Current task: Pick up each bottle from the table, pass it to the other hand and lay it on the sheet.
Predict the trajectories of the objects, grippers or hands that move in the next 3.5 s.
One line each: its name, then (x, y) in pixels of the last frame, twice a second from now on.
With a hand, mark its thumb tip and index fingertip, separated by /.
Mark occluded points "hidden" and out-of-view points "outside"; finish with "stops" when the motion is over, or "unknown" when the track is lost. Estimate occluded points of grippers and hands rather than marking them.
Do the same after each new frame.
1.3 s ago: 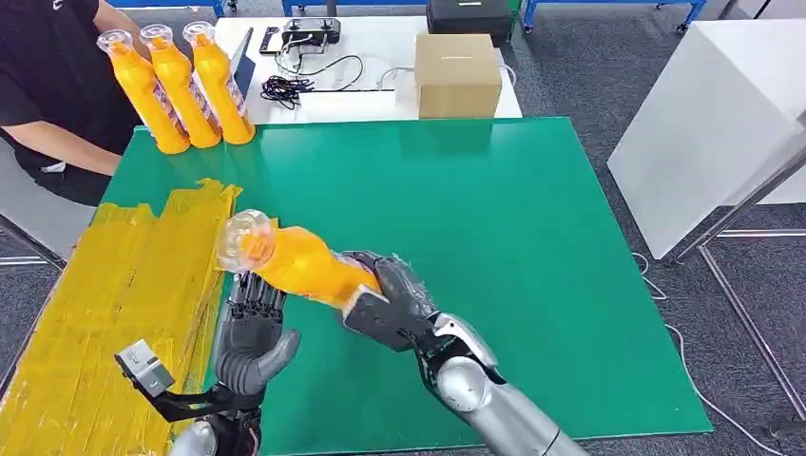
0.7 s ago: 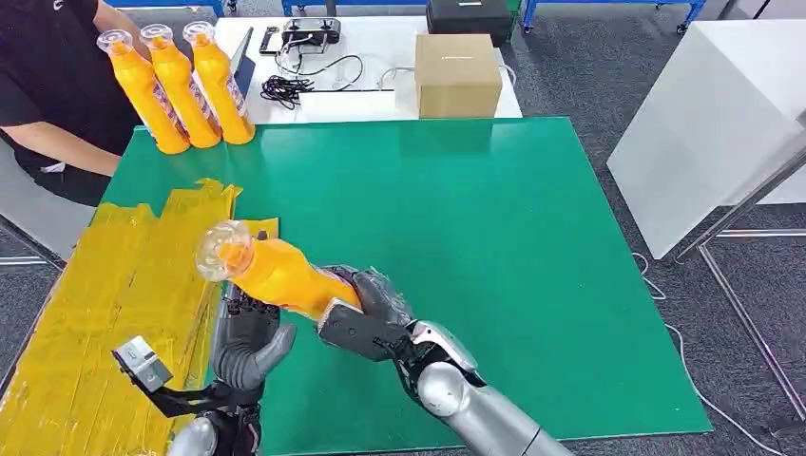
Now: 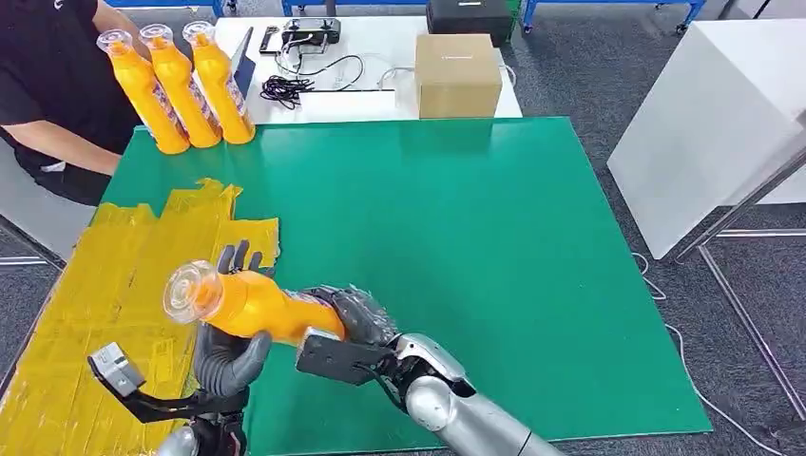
orange juice bottle: (256, 307) (247, 324) (256, 326) (238, 317) (220, 307) (201, 297) (227, 320) (229, 313)
left robot hand: (264, 338)/(258, 254) (278, 349)/(273, 278) (288, 350)/(280, 296) (272, 339)/(259, 288) (255, 328)/(239, 280) (238, 316)/(219, 272) (252, 339)/(256, 295) (260, 317)/(233, 262)
right robot hand: (307, 344)/(295, 293) (296, 353)/(287, 304) (300, 355)/(291, 306) (304, 359)/(295, 304) (307, 362)/(298, 303) (311, 365)/(302, 301) stops

